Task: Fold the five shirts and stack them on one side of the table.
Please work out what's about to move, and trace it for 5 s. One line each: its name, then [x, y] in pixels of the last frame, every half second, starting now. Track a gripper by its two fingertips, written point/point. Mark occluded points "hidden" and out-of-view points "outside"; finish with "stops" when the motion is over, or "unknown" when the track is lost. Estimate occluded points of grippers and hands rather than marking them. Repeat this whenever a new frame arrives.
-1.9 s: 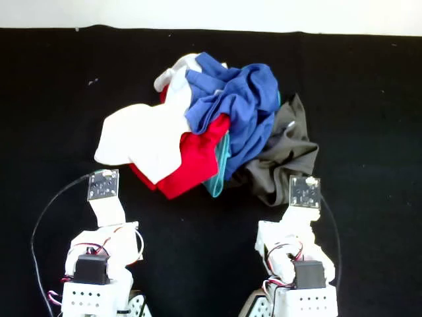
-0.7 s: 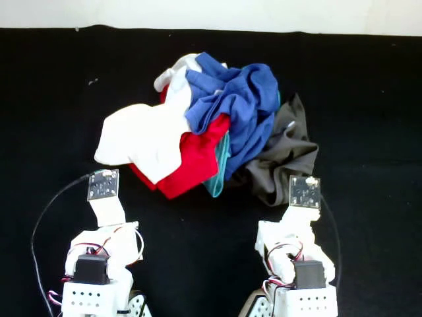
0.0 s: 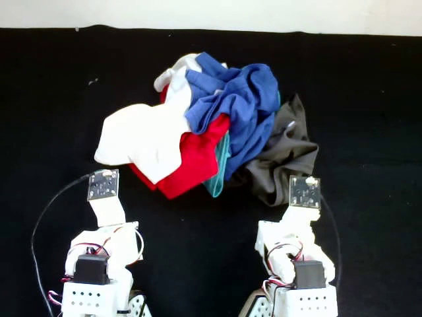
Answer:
white shirt: [155, 120] [155, 120] [155, 120] [156, 119] [158, 119] [119, 109] hidden hidden hidden hidden hidden
blue shirt: [236, 108] [236, 108] [236, 108] [237, 108] [237, 108] [189, 111] [77, 119] [42, 131] [40, 134] stops
red shirt: [183, 149] [183, 149] [183, 149] [182, 150] [181, 151] [128, 151] [56, 162] [30, 179] [28, 182] stops
turquoise shirt: [228, 124] [228, 124] [228, 124] [228, 124] [228, 124] [216, 124] [209, 121] [208, 121] [208, 121] [204, 118] [199, 115]
left gripper: [115, 215]/[121, 215] [117, 191]/[136, 191] [123, 167]/[153, 168] [147, 143]/[178, 149] [171, 120]/[203, 129] [110, 112]/[122, 115] outside outside [0, 131]/[11, 124] [39, 128]/[49, 124] [89, 124]/[97, 123]
right gripper: [282, 214]/[288, 214] [282, 214]/[288, 214] [282, 214]/[288, 214] [282, 214]/[288, 214] [282, 214]/[288, 214] [282, 214]/[288, 214] [282, 214]/[288, 214] [281, 211]/[288, 211] [271, 181]/[281, 178] [282, 169]/[291, 166] [297, 164]/[307, 162]

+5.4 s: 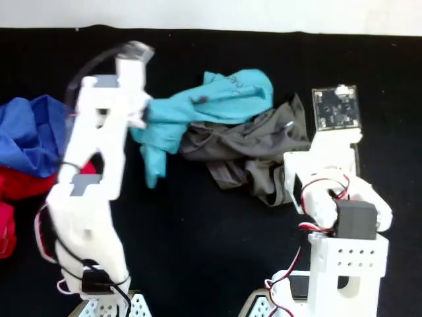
blue shirt: [40, 134] hidden hidden hidden [40, 134] [36, 137] [10, 144] [4, 145] stops
red shirt: [28, 182] [28, 182] [28, 182] [28, 182] [28, 182] [26, 182] [12, 181] stops
turquoise shirt: [194, 113] [109, 131] [40, 146] [37, 149] [34, 152] [32, 151] [13, 153] [8, 153] stops
dark grey shirt: [256, 150] [253, 149] [251, 149] [251, 149] [251, 149] [251, 149] [251, 149] [251, 149] [251, 149] [252, 149] [214, 134]
left gripper: [128, 121]/[135, 123] outside outside outside outside [44, 142]/[68, 143] outside [8, 115]/[36, 109] [200, 120]/[222, 124] [270, 135]/[295, 147] [197, 110]/[214, 117]
right gripper: [310, 159]/[319, 158] [308, 160]/[318, 159] [307, 161]/[316, 160] [307, 161]/[316, 161] [307, 162]/[316, 161] [307, 162]/[316, 161] [311, 160]/[321, 160] [381, 134]/[393, 142] [394, 152]/[405, 160] [384, 173]/[395, 180] [360, 169]/[374, 173]

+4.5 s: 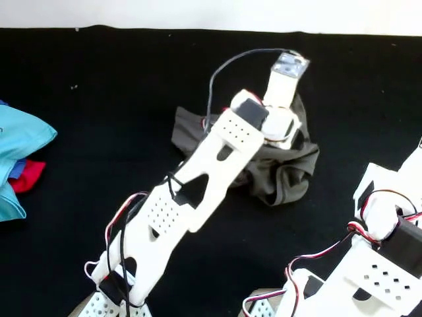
dark grey shirt: [252, 149] [214, 134] [176, 120] [155, 132] [148, 137] [153, 130] [218, 120] [228, 139] [233, 138] [234, 132] [214, 106]
left gripper: [270, 135]/[295, 147] [197, 110]/[214, 117] [124, 84]/[133, 87] [86, 116]/[94, 117] [73, 125]/[94, 124] [75, 125]/[87, 125] [62, 103]/[86, 102] [144, 126]/[164, 130] [168, 128]/[181, 131] [177, 119]/[184, 121] [119, 67]/[125, 69]
right gripper: [384, 173]/[395, 180] [360, 169]/[374, 173] [337, 165]/[352, 167] [244, 167]/[265, 162] [190, 168]/[204, 162] [222, 131]/[229, 129] [293, 74]/[301, 73] [301, 90]/[316, 92] [318, 89]/[338, 91] [319, 94]/[344, 96] [243, 127]/[270, 121]

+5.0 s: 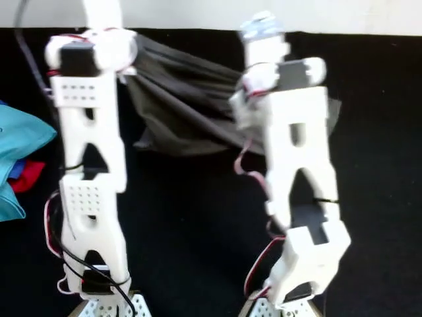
dark grey shirt: [214, 106] [196, 98] [192, 95] [189, 92] [189, 92] [233, 105] [207, 130] [188, 140] stops
left gripper: [119, 67]/[125, 69] [77, 61]/[84, 61] [90, 52]/[97, 52] [97, 46]/[104, 47] [99, 46]/[106, 46] [113, 58]/[121, 61] [103, 105]/[110, 104] [88, 128]/[94, 125] [83, 129]/[88, 126] stops
right gripper: [243, 127]/[270, 121] [215, 146]/[237, 137] [230, 150]/[243, 145] [244, 145]/[251, 143] [295, 87]/[303, 87] [370, 41]/[378, 42] [290, 77]/[301, 75] [236, 100]/[254, 95] [209, 141]/[230, 129] [188, 200]/[206, 185] [185, 221]/[199, 209]

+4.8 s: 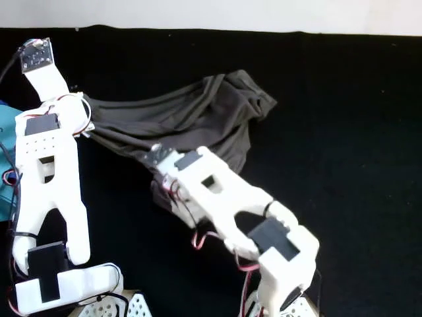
dark grey shirt: [189, 138] [188, 137] [188, 135] [191, 134] [198, 141] [208, 152] [208, 152] [208, 151] [209, 151] [210, 151] [217, 150]
left gripper: [83, 129]/[89, 126] [81, 129]/[87, 126] [79, 129]/[85, 126] [79, 140]/[87, 137] [83, 167]/[99, 165] [93, 164]/[119, 163] [100, 169]/[119, 169] [107, 174]/[120, 175] [111, 179]/[120, 181] [103, 182]/[121, 186] [107, 168]/[130, 172]
right gripper: [187, 223]/[202, 209] [183, 218]/[193, 209] [187, 212]/[193, 207] [213, 198]/[219, 193] [250, 167]/[256, 162] [286, 144]/[290, 140] [288, 144]/[293, 139] [291, 143]/[296, 138] [295, 142]/[300, 138] [301, 143]/[305, 139] [311, 141]/[315, 137]

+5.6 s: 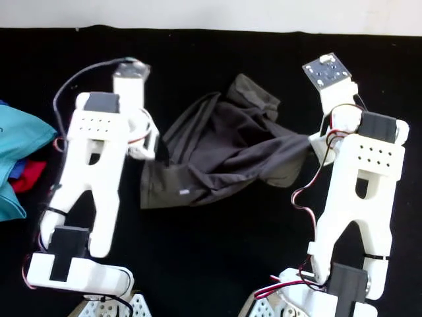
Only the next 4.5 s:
dark grey shirt: [224, 151] [224, 153] [223, 154] [223, 155] [223, 154] [224, 148] [228, 136] [232, 104] [221, 118] [233, 126]
left gripper: [137, 162]/[165, 166] [136, 180]/[160, 189] [134, 199]/[156, 211] [139, 215]/[158, 227] [150, 218]/[166, 227] [150, 197]/[160, 203] [138, 157]/[145, 159] [86, 92]/[94, 95] [48, 92]/[57, 94] [42, 93]/[52, 96]
right gripper: [311, 142]/[316, 137] [311, 142]/[316, 137] [311, 142]/[316, 137] [311, 142]/[316, 137] [311, 142]/[316, 137] [315, 137]/[321, 133] [326, 125]/[332, 123] [375, 48]/[383, 48] [401, 58]/[411, 59] [408, 74]/[417, 76]

